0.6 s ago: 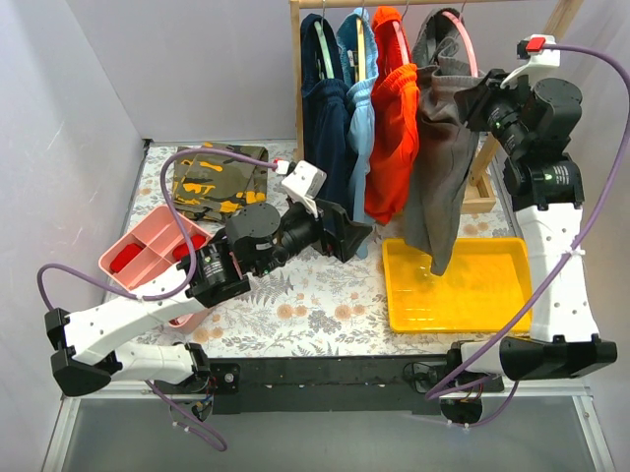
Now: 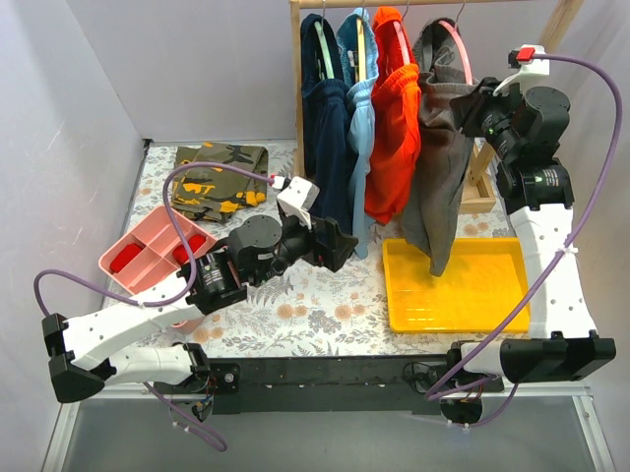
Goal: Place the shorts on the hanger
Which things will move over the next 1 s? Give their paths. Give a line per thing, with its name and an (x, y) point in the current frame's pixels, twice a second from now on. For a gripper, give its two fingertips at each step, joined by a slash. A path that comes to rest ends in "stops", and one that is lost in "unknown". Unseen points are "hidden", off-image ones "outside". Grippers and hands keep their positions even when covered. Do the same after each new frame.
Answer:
grey shorts: (439, 147) (436, 139) (433, 134)
robot's left gripper: (326, 222)/(357, 238) (315, 236)/(347, 247) (291, 274)/(324, 279)
robot's right gripper: (455, 99)/(461, 99) (457, 118)/(488, 119) (398, 249)/(423, 247)

